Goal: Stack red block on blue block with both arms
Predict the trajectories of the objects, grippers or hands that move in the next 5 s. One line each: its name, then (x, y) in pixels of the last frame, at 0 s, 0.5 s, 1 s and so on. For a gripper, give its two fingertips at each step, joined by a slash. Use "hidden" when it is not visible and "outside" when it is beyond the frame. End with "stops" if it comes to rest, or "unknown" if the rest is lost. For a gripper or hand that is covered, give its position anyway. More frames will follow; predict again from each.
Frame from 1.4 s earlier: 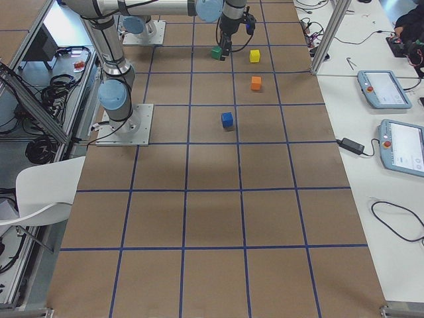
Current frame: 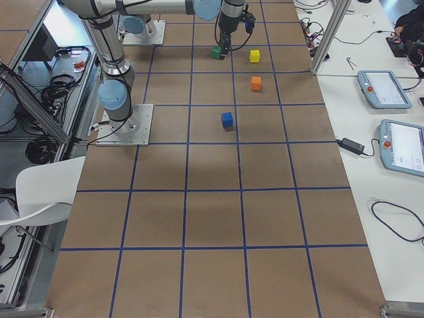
red block: hidden hidden hidden (227, 34) (227, 34) (227, 34) hidden hidden hidden (236, 66) (236, 67)
black robot gripper: (221, 59)/(223, 54) (226, 62)/(228, 58) (231, 66)/(232, 61) (234, 68)/(235, 63) (235, 67)/(236, 63) (235, 68)/(236, 63) (233, 70)/(235, 65) (232, 72)/(234, 67) (231, 74)/(233, 69) (229, 76)/(232, 71) (235, 73)/(236, 68)

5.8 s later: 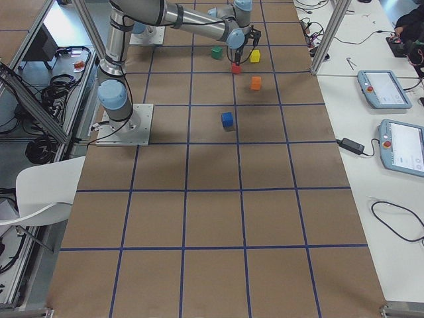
red block: (236, 68) (236, 68) (236, 68) (236, 68) (240, 65) (238, 76) (233, 90) (230, 103) (229, 111) stops
black robot gripper: (237, 66)/(238, 61) (235, 68)/(237, 63) (234, 70)/(236, 65) (234, 69)/(236, 66) (238, 66)/(240, 62) (236, 76)/(238, 72) (233, 91)/(234, 87) (231, 105)/(231, 101) (229, 113)/(229, 108) stops

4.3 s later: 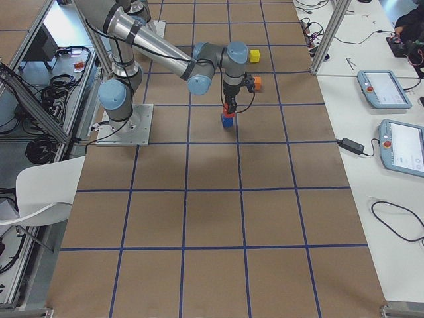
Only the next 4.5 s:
black robot gripper: (229, 113)/(229, 108) (229, 114)/(229, 109) (229, 115)/(229, 109) (229, 114)/(229, 109) (228, 110)/(228, 104) (228, 105)/(228, 99) (225, 93)/(226, 87) (221, 74)/(222, 69) (218, 58)/(219, 53) (217, 56)/(219, 52)

